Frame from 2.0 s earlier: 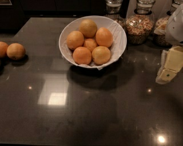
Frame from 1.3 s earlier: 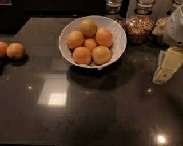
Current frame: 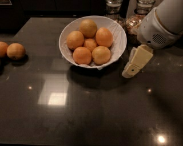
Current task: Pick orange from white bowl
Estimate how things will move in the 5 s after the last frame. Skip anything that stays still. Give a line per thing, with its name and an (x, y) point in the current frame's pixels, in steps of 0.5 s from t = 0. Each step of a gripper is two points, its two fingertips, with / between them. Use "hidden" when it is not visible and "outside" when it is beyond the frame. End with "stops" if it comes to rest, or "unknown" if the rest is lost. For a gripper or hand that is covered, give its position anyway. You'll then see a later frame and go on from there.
robot gripper: (125, 76)/(132, 31) (114, 68)/(134, 34) (107, 59)/(132, 33) (102, 55)/(127, 33) (96, 58)/(118, 35) (96, 53)/(111, 37) (97, 50)/(105, 40) (95, 54)/(106, 40) (93, 58)/(106, 42) (93, 59)/(106, 43) (93, 60)/(106, 44)

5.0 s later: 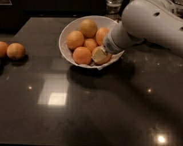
robot gripper: (93, 60)/(106, 44) (92, 62)/(106, 46) (92, 61)/(105, 46) (93, 60)/(105, 46) (93, 58)/(103, 46) (93, 58)/(103, 46) (93, 58)/(103, 46) (106, 42)/(109, 38) (114, 32)/(118, 27) (111, 36)/(118, 25) (108, 40)/(118, 23)

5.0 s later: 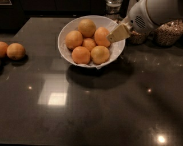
robot gripper: (108, 40)/(118, 23) (106, 44)/(118, 26) (104, 48)/(118, 28) (102, 52)/(118, 32) (100, 58)/(116, 36) (98, 60)/(113, 40) (96, 60)/(110, 42) (97, 61)/(109, 44) (96, 62)/(109, 46) (94, 63)/(107, 47) (92, 64)/(107, 47)

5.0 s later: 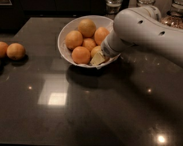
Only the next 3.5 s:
yellowish orange: (100, 55) (101, 54) (101, 54) (101, 54) (100, 53) (100, 49) (102, 41) (100, 35)
bright orange: (103, 37) (103, 37) (103, 37) (103, 37) (103, 37) (103, 39) (104, 43) (102, 51)
robot gripper: (92, 64)/(107, 47) (94, 63)/(106, 47) (94, 63)/(106, 47) (94, 63)/(106, 47) (94, 62)/(105, 46) (94, 58)/(106, 41) (94, 51)/(108, 32) (93, 47)/(107, 26)

